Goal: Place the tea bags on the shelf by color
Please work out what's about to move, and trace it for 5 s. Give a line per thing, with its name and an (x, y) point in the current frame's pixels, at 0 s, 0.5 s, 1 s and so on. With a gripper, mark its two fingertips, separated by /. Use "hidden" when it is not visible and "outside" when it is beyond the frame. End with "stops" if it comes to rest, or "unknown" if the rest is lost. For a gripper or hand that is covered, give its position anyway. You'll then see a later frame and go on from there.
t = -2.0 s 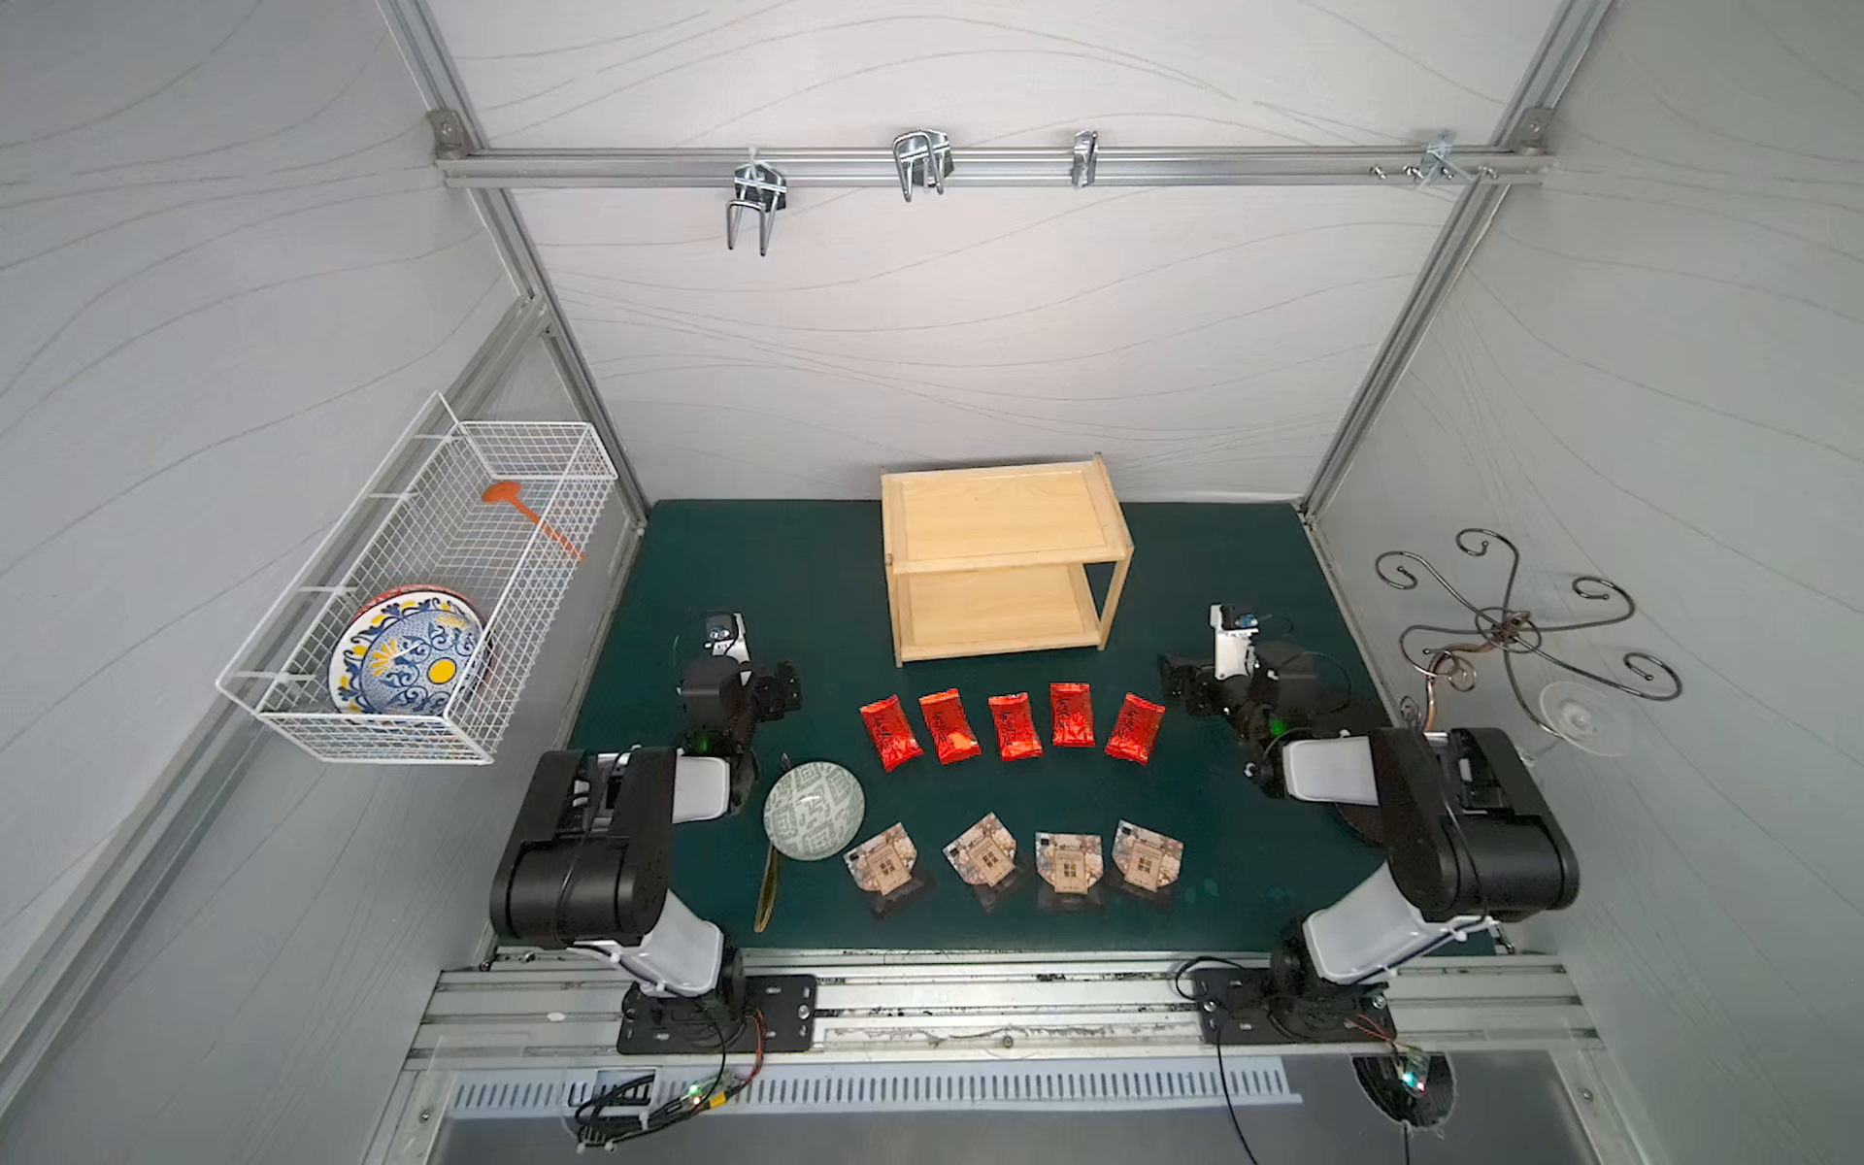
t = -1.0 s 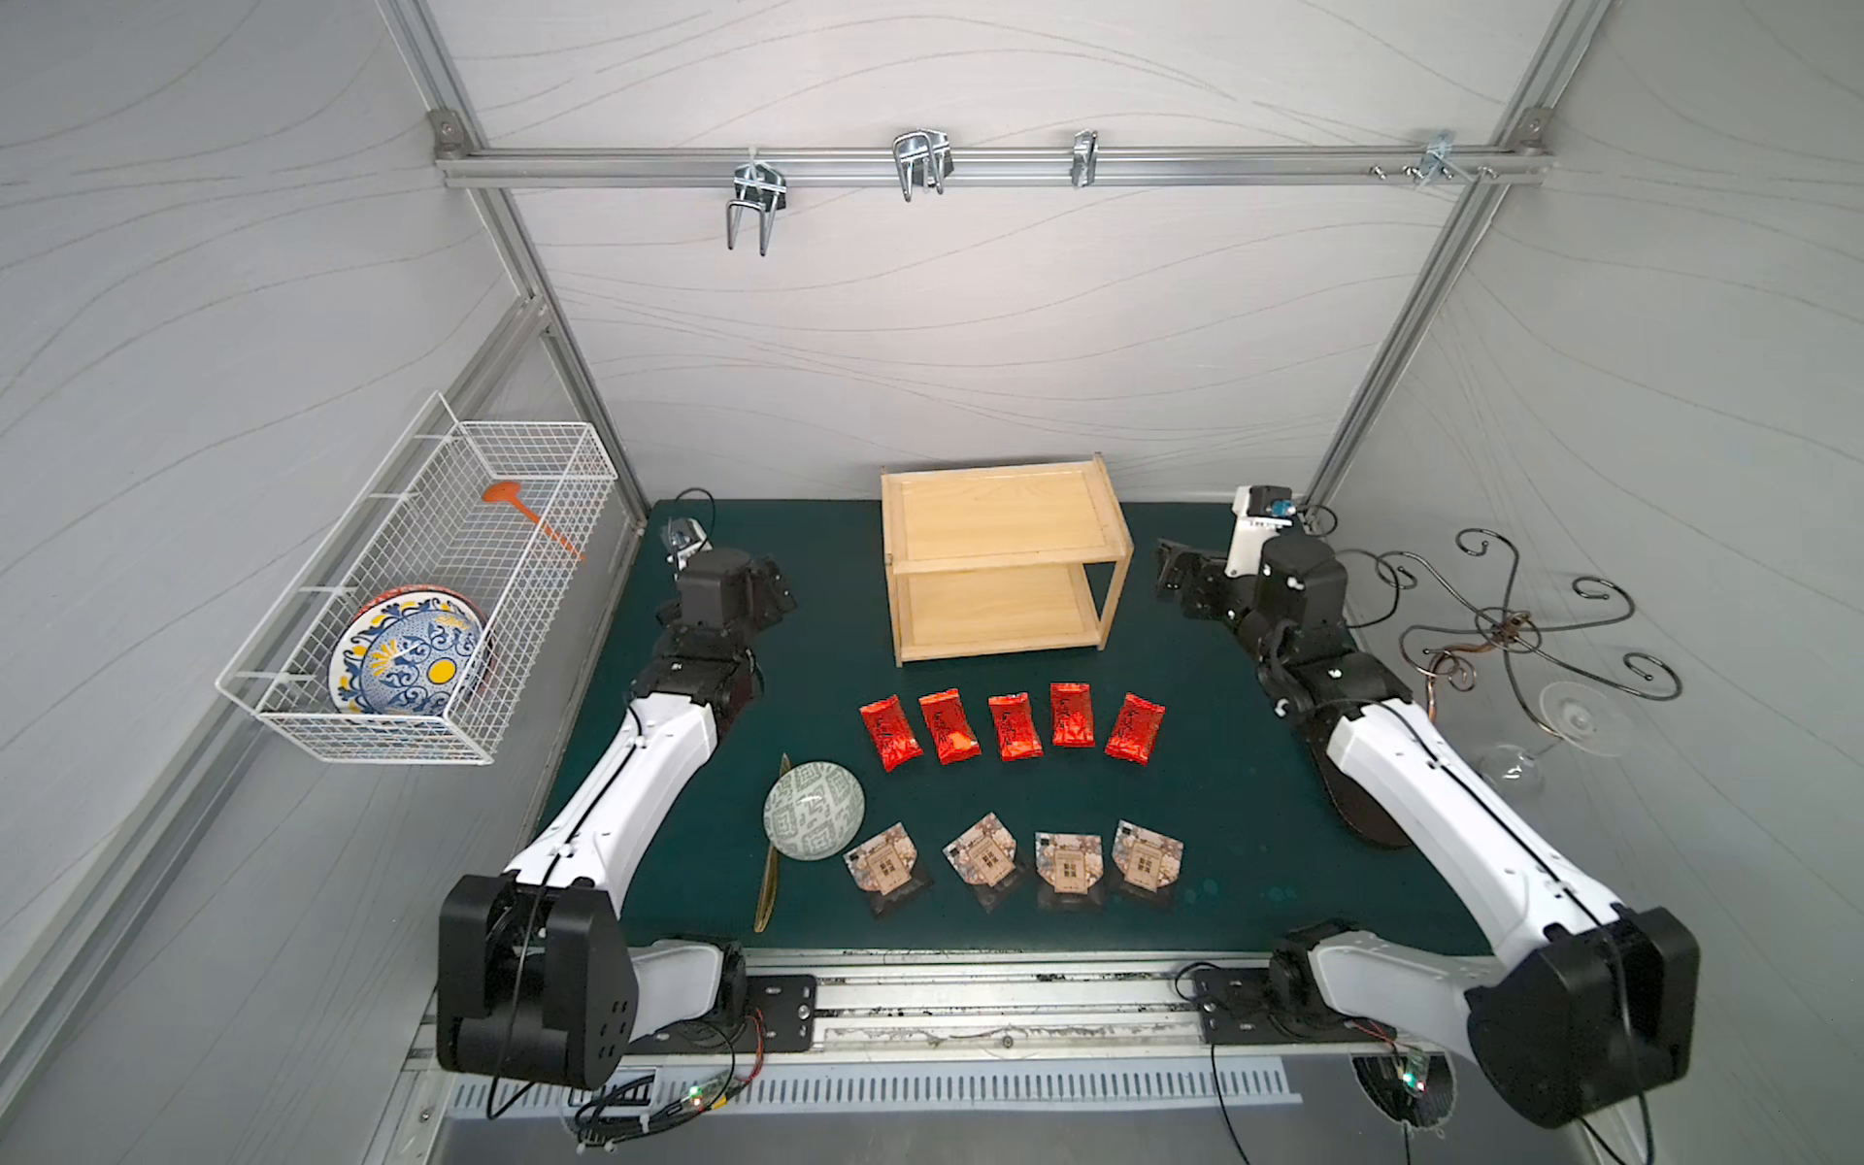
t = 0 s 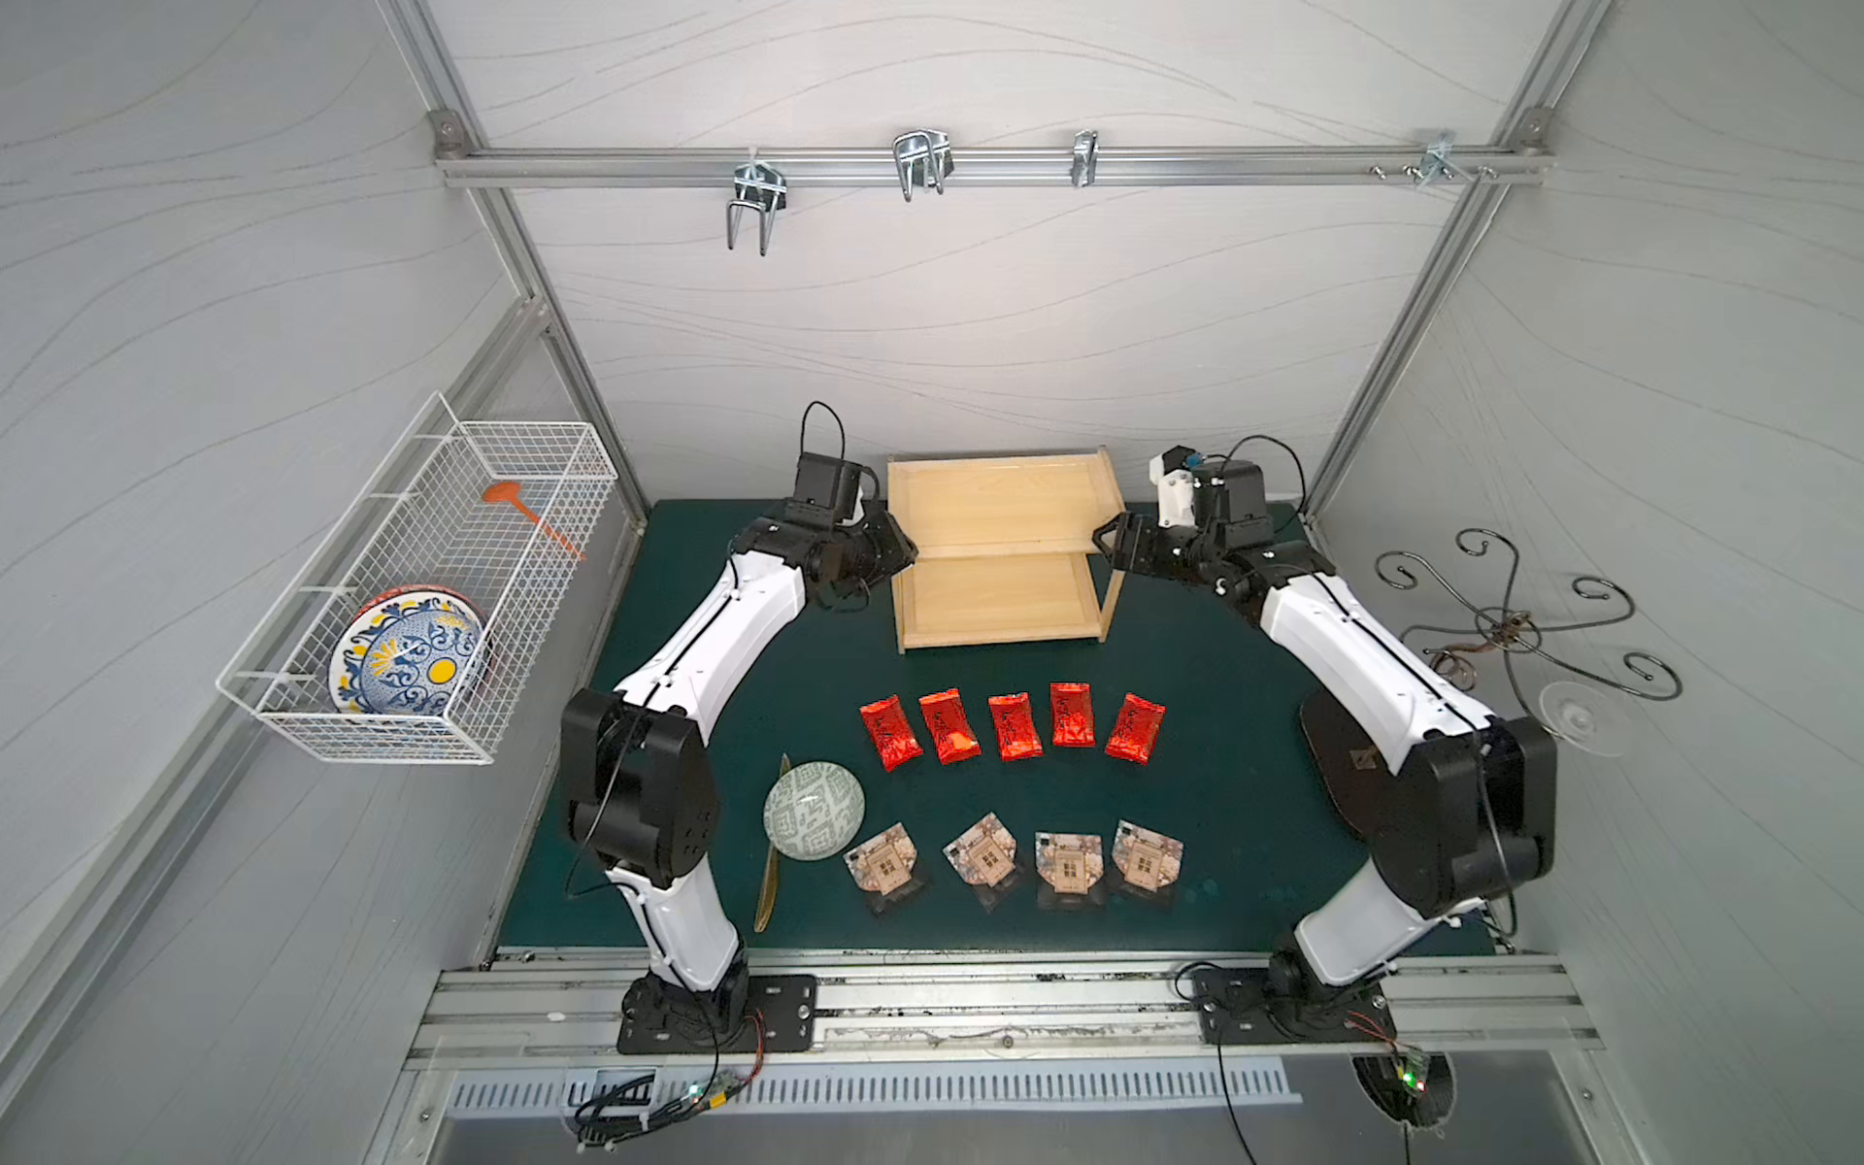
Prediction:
red tea bag: (1133, 728) (1133, 728) (1133, 728) (1133, 728) (1133, 728) (1133, 728) (1135, 726) (1141, 721) (1122, 615) (1098, 483) (1088, 481)
left gripper: (912, 562)/(903, 536) (923, 536)/(912, 513) (923, 530)/(912, 507) (885, 548)/(880, 518) (881, 635)/(875, 596) (887, 657)/(881, 614) (891, 661)/(882, 617) (889, 654)/(880, 610) (895, 643)/(886, 601) stops
right gripper: (1101, 553)/(1095, 530) (1113, 524)/(1107, 504) (1107, 521)/(1101, 501) (1139, 568)/(1147, 524) (1124, 699)/(1133, 658) (1119, 725)/(1123, 687) (1121, 728)/(1121, 694) (1126, 728)/(1126, 698) (1108, 635)/(1106, 602) (1084, 518)/(1081, 481) (1079, 516)/(1075, 478)

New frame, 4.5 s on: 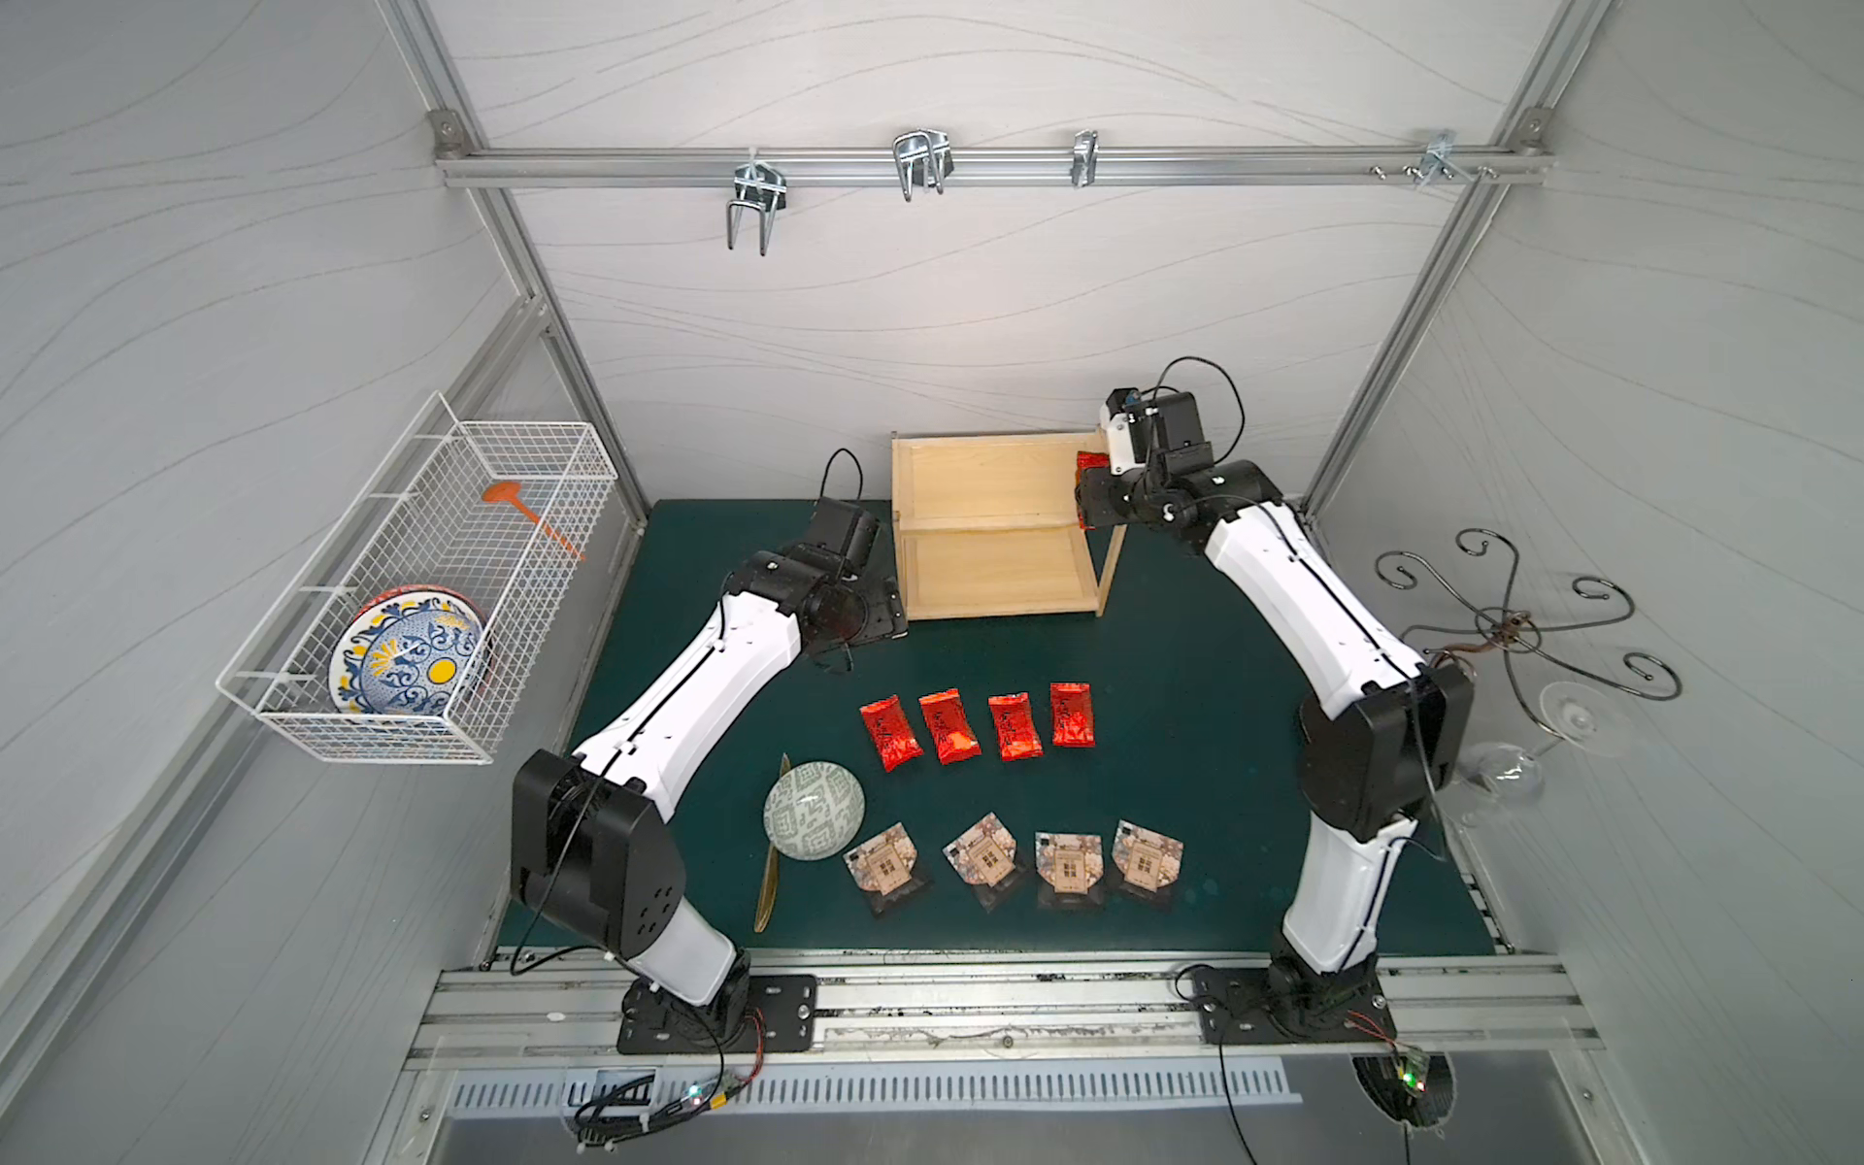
left gripper: (903, 632)/(894, 591) (904, 635)/(896, 593) (906, 638)/(897, 594) (906, 639)/(897, 596) (906, 641)/(897, 597) (906, 644)/(897, 600) (903, 644)/(894, 600) (898, 664)/(891, 619) (893, 685)/(887, 639) stops
right gripper: (1084, 518)/(1081, 481) (1079, 516)/(1075, 478) (1075, 513)/(1069, 475) (1062, 508)/(1054, 470) (1054, 504)/(1046, 466) (1063, 507)/(1054, 466) (1063, 495)/(1057, 451) (1061, 598)/(1056, 552) (1058, 701)/(1055, 653) (1056, 737)/(1053, 693) (1055, 729)/(1052, 693)

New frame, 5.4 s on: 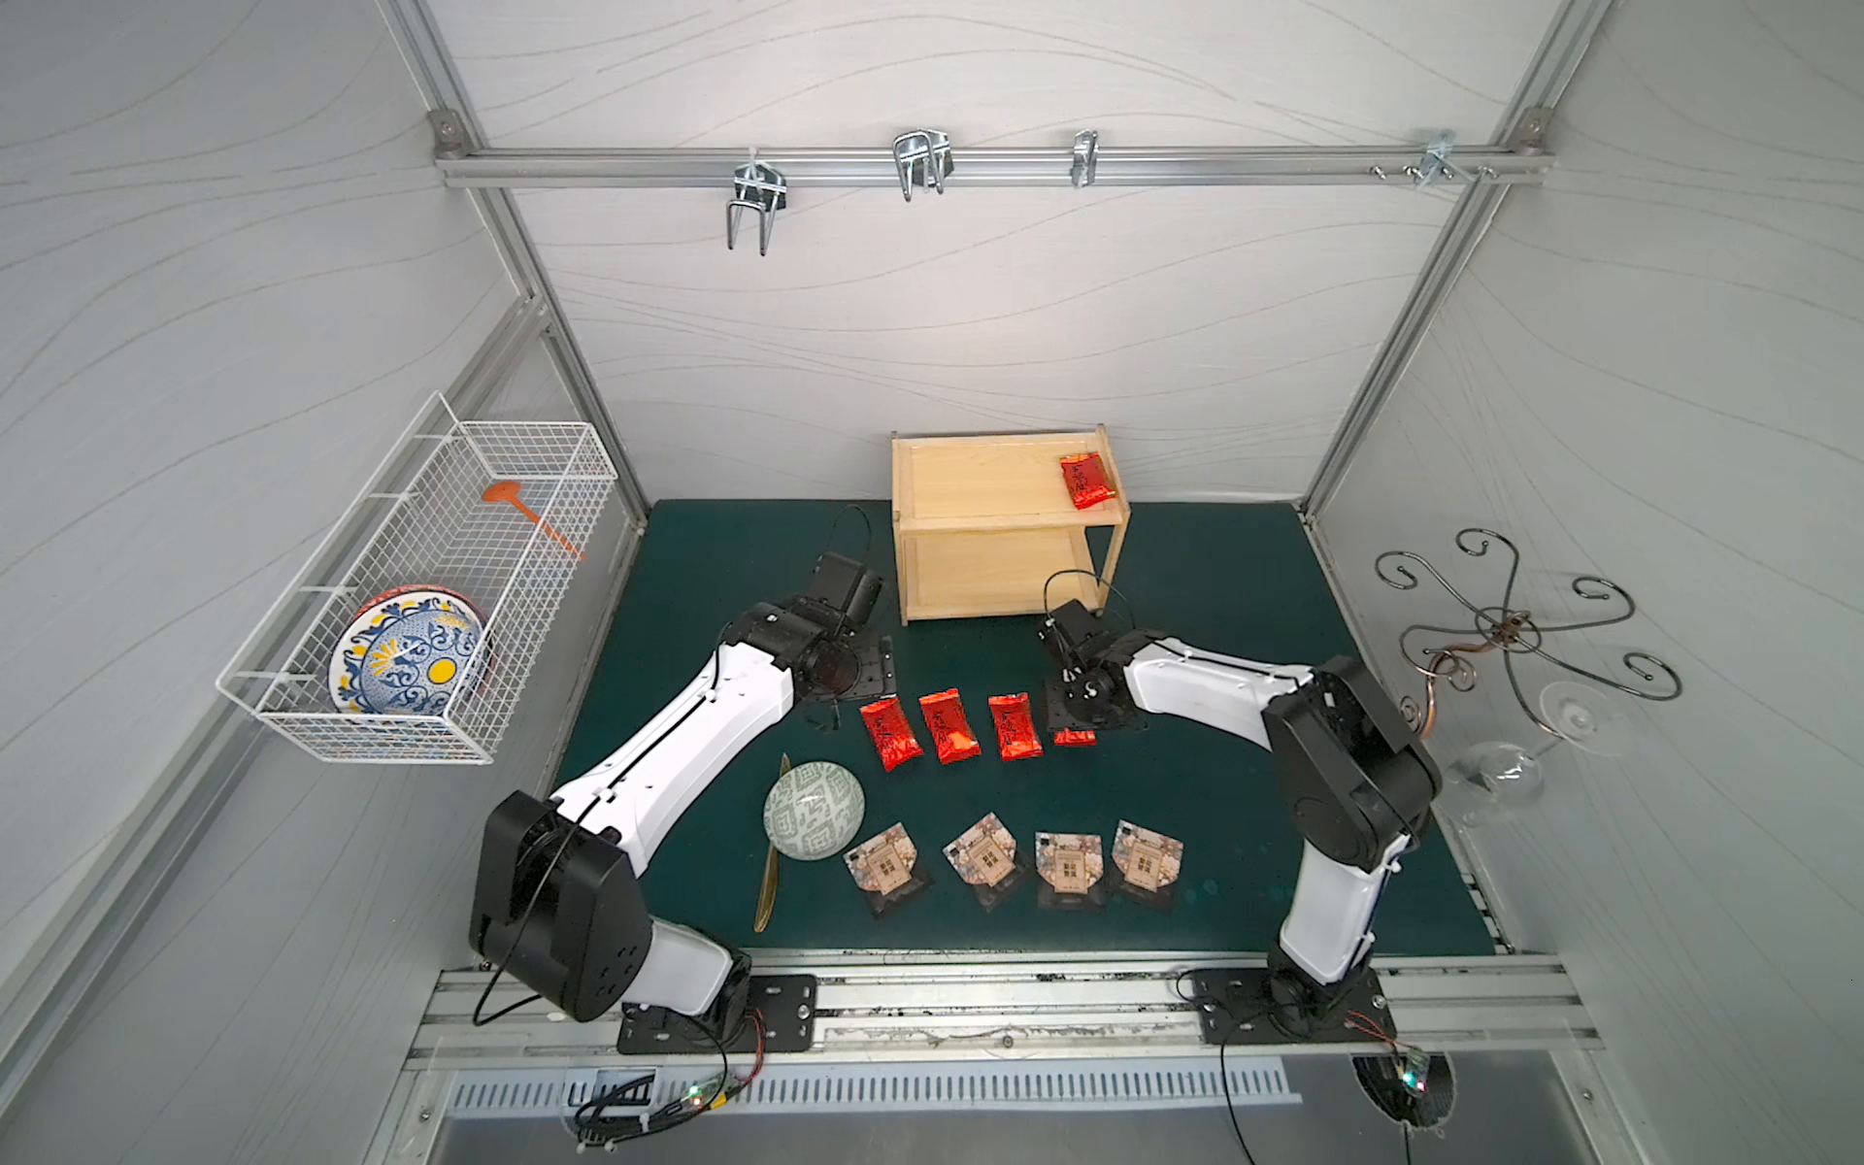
red tea bag: (1072, 714) (1083, 626) (1065, 537) (1047, 480) stops
left gripper: (894, 693)/(888, 647) (894, 677)/(888, 628) (900, 664)/(893, 616) (905, 655)/(897, 609) (903, 655)/(897, 609) (902, 659)/(896, 612) (898, 672)/(892, 626) (889, 697)/(883, 650) stops
right gripper: (1054, 725)/(1054, 696) (1068, 649)/(1066, 611) (1050, 563)/(1046, 524) (1032, 506)/(1026, 467) (1033, 509)/(1027, 467) (1031, 508)/(1025, 461) (1032, 535)/(1026, 488) (1032, 654)/(1026, 606) (996, 734)/(987, 690) stops

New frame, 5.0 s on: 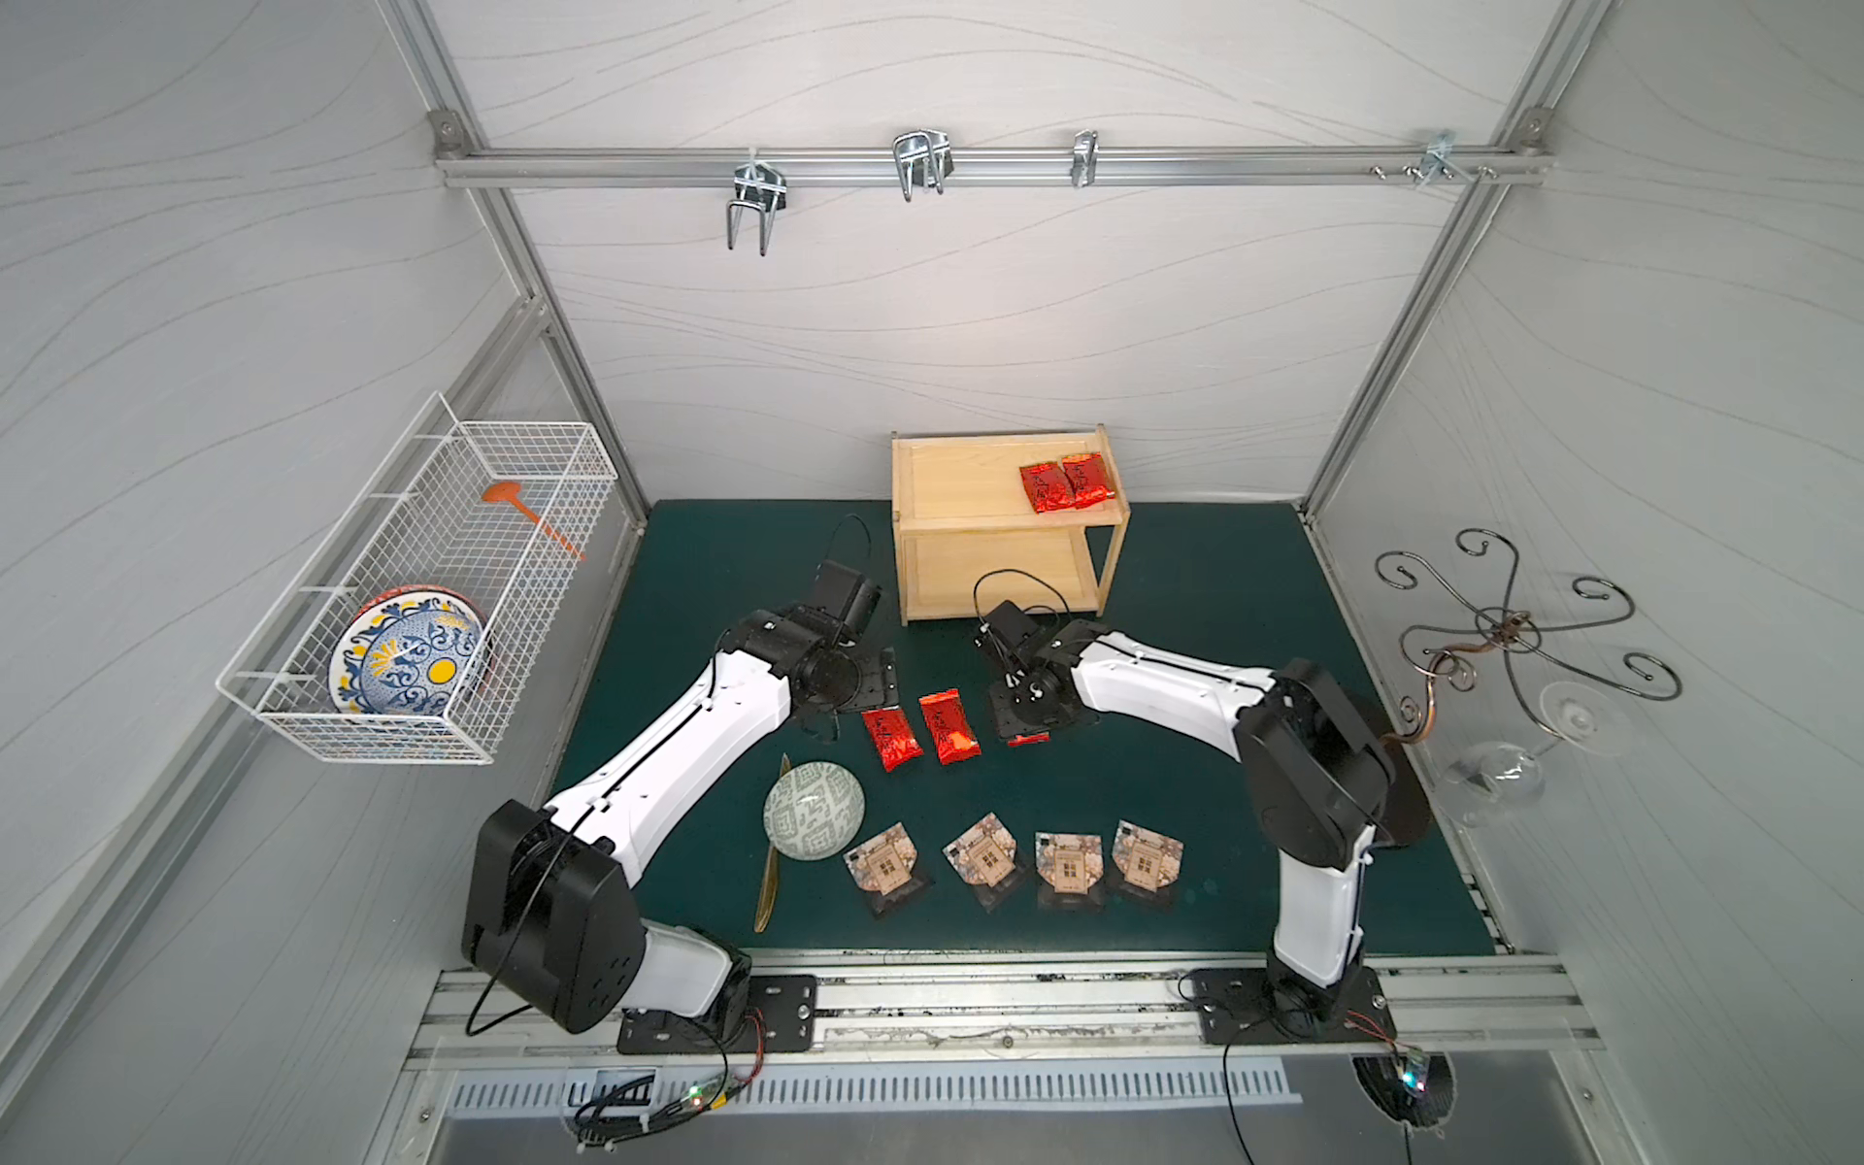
red tea bag: (1019, 711) (1011, 589) (1009, 496) stops
left gripper: (894, 699)/(888, 652) (893, 694)/(887, 647) (900, 685)/(894, 638) (900, 687)/(894, 640) (900, 687)/(894, 641) (900, 687)/(894, 641) (900, 687)/(894, 641) (910, 692)/(904, 645) (917, 712)/(936, 682) (921, 727)/(970, 714) (932, 727)/(990, 715)
right gripper: (1002, 731)/(996, 696) (998, 624)/(993, 581) (995, 533)/(989, 492) (989, 521)/(983, 478) (985, 521)/(979, 479) (984, 524)/(979, 481) (1003, 528)/(997, 479) (1043, 612)/(1037, 561) (1075, 702)/(1069, 658) stops

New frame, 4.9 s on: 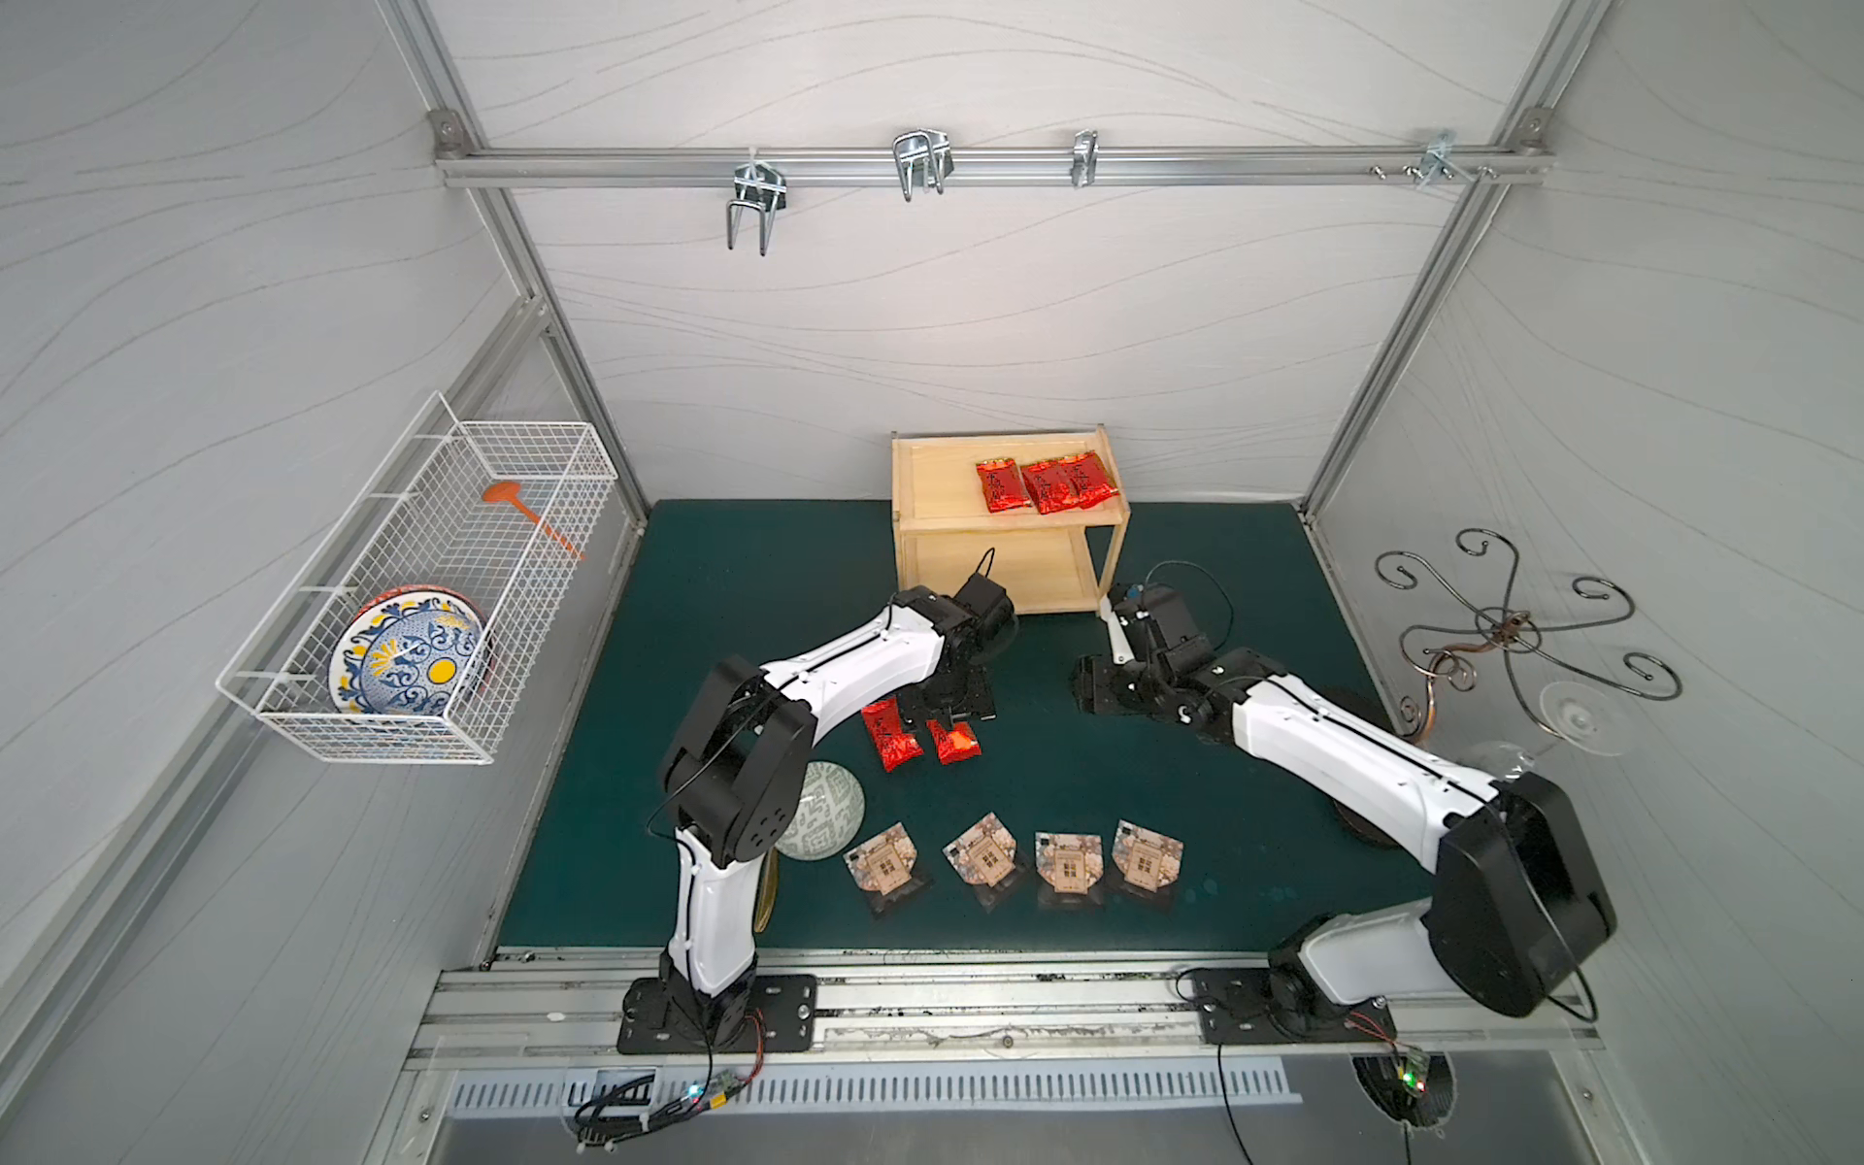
red tea bag: (950, 725) (950, 725) (950, 725) (950, 724) (950, 710) (949, 682) (942, 646) (927, 528) (933, 492) (945, 485) (955, 481)
left gripper: (932, 725)/(990, 714) (932, 732)/(990, 720) (934, 736)/(987, 726) (938, 733)/(979, 727) (938, 718)/(976, 714) (937, 691)/(969, 687) (928, 658)/(963, 652) (915, 545)/(947, 539) (924, 512)/(953, 503) (938, 507)/(962, 496) (949, 504)/(970, 492)

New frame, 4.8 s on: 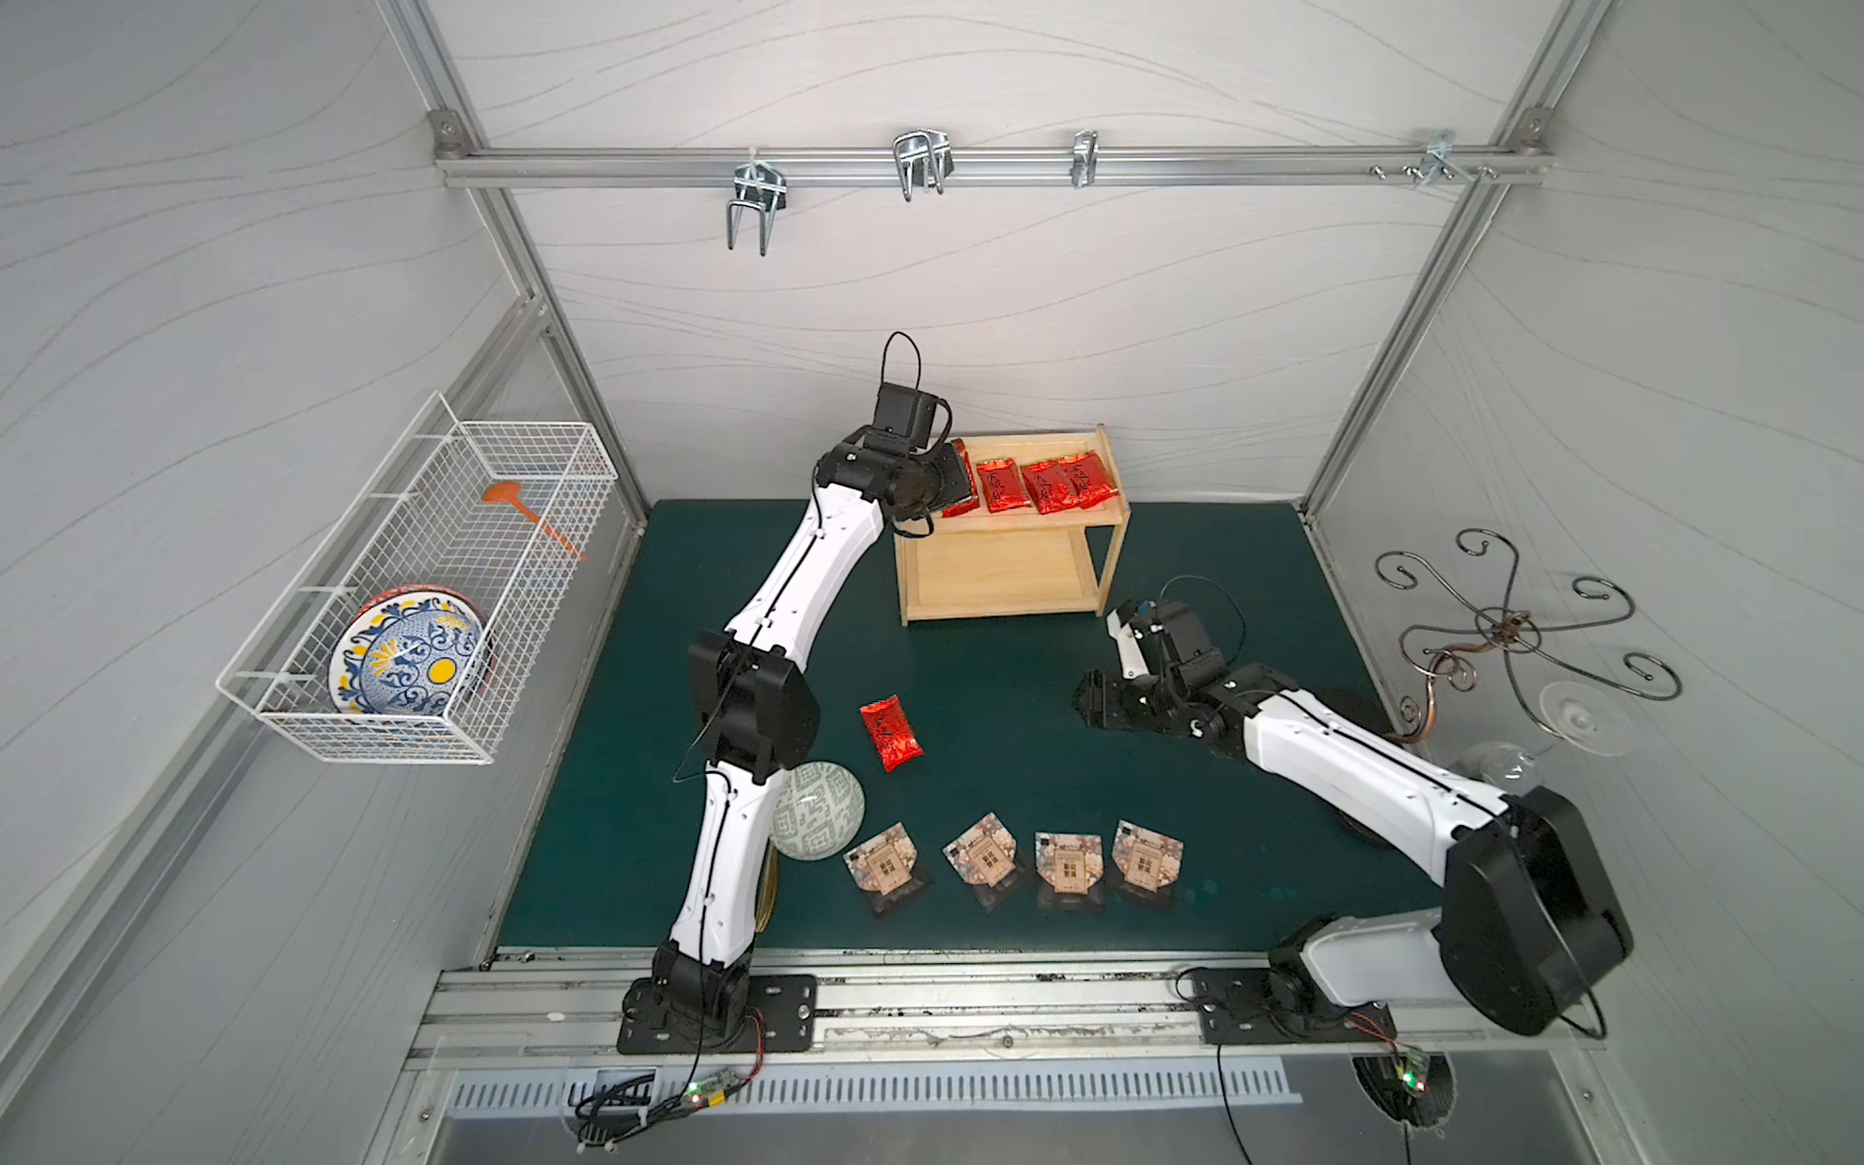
red tea bag: (891, 731) (891, 731) (891, 731) (891, 731) (891, 731) (891, 731) (890, 731) (890, 728) (897, 679) (912, 571) hidden
left gripper: (947, 504)/(967, 492) (953, 504)/(975, 492) (948, 510)/(972, 497) (898, 568)/(930, 553) (868, 712)/(915, 694) (871, 732)/(930, 712) (873, 746)/(928, 729) (878, 742)/(922, 732) (887, 696)/(925, 688) (906, 594)/(938, 588) (912, 528)/(941, 522)

